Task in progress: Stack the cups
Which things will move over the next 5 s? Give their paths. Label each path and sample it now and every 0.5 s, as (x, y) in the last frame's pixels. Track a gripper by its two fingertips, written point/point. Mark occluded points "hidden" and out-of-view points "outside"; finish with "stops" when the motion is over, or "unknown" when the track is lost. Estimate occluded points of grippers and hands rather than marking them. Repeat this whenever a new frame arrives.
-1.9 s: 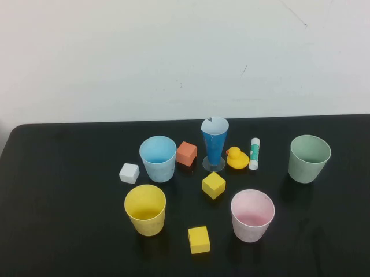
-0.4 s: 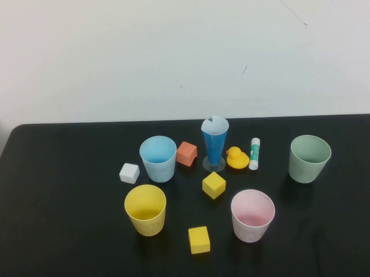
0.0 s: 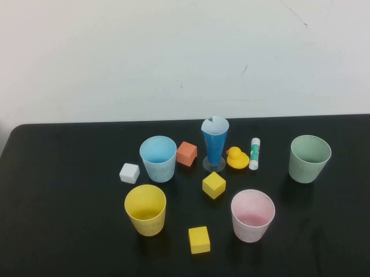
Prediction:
yellow cup: (145, 210) (145, 210) (145, 210) (145, 210) (145, 210) (147, 190) (149, 164) (151, 138) (155, 146) (157, 152) (157, 152)
robot's left gripper: outside outside outside (99, 204)/(122, 211) (128, 192)/(149, 201) (145, 208)/(146, 209) (147, 115)/(147, 115) (142, 129)/(143, 130) (138, 87)/(142, 89) outside outside
robot's right gripper: outside outside outside outside outside outside outside outside outside outside (346, 201)/(346, 201)

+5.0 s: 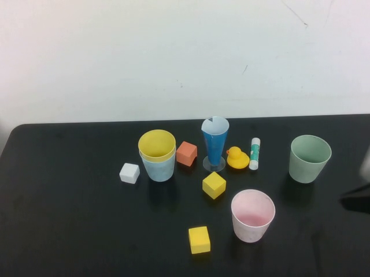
pink cup: (253, 215) (253, 215) (253, 216) (277, 184) (301, 152) (313, 141) (310, 152) (262, 123) (183, 99) (169, 127) (158, 139)
green cup: (309, 159) hidden (309, 159) (309, 159) (309, 159) (309, 159) (309, 159) (257, 130) (176, 104) (165, 131) (158, 144)
robot's left gripper: outside (7, 177)/(8, 177) outside outside stops
robot's right gripper: (346, 201)/(346, 201) (269, 190)/(276, 170) (253, 216)/(258, 204) (265, 151)/(265, 150) (329, 121)/(330, 120) (315, 131)/(317, 130) (307, 155)/(314, 149) (289, 112)/(290, 111) (165, 107)/(166, 105) (171, 125)/(172, 123) (164, 126)/(170, 115)

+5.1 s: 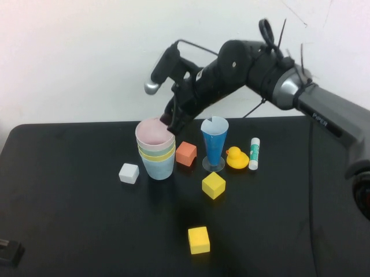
robot's left gripper: outside outside outside outside (9, 219)/(9, 219) (15, 226)/(15, 226) stops
robot's right gripper: (163, 120)/(170, 108) (192, 76)/(194, 72) outside outside outside outside outside outside outside outside outside

